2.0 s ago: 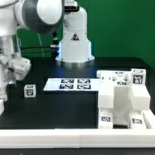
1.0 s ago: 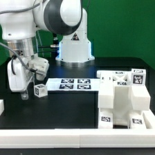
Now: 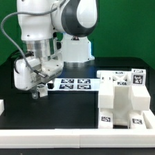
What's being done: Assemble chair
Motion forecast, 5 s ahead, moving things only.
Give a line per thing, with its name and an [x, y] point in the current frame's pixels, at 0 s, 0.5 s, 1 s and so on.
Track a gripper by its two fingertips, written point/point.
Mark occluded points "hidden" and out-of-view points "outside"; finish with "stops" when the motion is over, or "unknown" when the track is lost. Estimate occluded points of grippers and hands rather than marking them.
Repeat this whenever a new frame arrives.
white tagged cube nut: [40, 91] [40, 91] [43, 92] [46, 93] [48, 93] [49, 94] stops
gripper: [49, 89]/[37, 97] [46, 92]/[41, 95] [49, 91]/[46, 95] [49, 93]/[50, 96] [52, 92]/[58, 95] [50, 92]/[57, 94] [46, 91]/[62, 96] [40, 89]/[58, 91] [41, 84]/[58, 85] [33, 85]/[47, 90] [35, 84]/[47, 89]

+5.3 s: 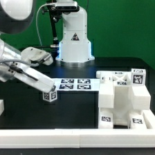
white tagged cube nut: [50, 95] [50, 95] [50, 95] [49, 95] [51, 82] [51, 73] [66, 65] [79, 62] [91, 62] [102, 65] [105, 73]
gripper: [39, 82]/[51, 89] [39, 89]/[52, 90] [41, 90]/[53, 93] [42, 91]/[53, 96] [45, 89]/[50, 91] [48, 73]/[56, 72] [61, 64]/[71, 64] [69, 61]/[80, 60] [96, 61]/[109, 61] [102, 66]/[115, 66] [98, 71]/[110, 72]

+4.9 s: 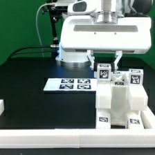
white chair assembly: [120, 99] [121, 99] [122, 99] [122, 99] [122, 99] [122, 99] [122, 99] [123, 99] stops
gripper: [98, 71]/[110, 71] [99, 72]/[112, 72] [93, 72]/[118, 73] [92, 72]/[121, 73] [91, 73]/[120, 73] [97, 75]/[114, 76] [101, 75]/[111, 77] [105, 75]/[110, 78] [98, 74]/[118, 78] [91, 75]/[119, 76] [95, 75]/[114, 75]

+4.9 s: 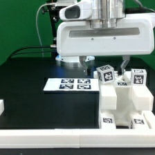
white tagged cube nut: [105, 74] [105, 74] [106, 74] [107, 75] [108, 75] [107, 75] [107, 75] [108, 76] stops
gripper: [92, 75]/[117, 75] [98, 75]/[111, 75] [104, 75]/[109, 77] [100, 73]/[114, 78] [95, 74]/[122, 76] [98, 75]/[122, 76] [105, 74]/[114, 77] [107, 75]/[111, 78] [101, 73]/[121, 78] [97, 76]/[127, 77] [103, 77]/[119, 78]

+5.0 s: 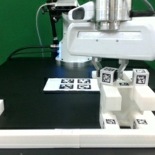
gripper: [103, 77]/[119, 78] [104, 78]/[110, 80] [107, 77]/[111, 80] [96, 76]/[119, 80] [97, 78]/[126, 79] [103, 78]/[115, 79] [106, 79]/[111, 82] [106, 78]/[110, 82] [96, 77]/[119, 82] [93, 78]/[121, 81] [102, 79]/[112, 81]

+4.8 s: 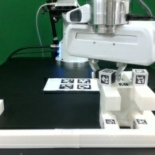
white tagged cube nut: [108, 77] [107, 77] [108, 77] [108, 77] [108, 77] [104, 74] [98, 73] [97, 76] [98, 77] stops
white chair assembly: [125, 100] [124, 100] [125, 100] [125, 100] [125, 99] [121, 98] [116, 98] [115, 99] stops
gripper: [99, 78]/[114, 81] [104, 78]/[109, 82] [109, 80]/[109, 83] [101, 77]/[116, 83] [98, 78]/[125, 81] [104, 79]/[117, 81] [108, 80]/[108, 80] [108, 89]/[108, 89] [110, 90]/[111, 90] [97, 73]/[120, 75] [90, 71]/[122, 70]

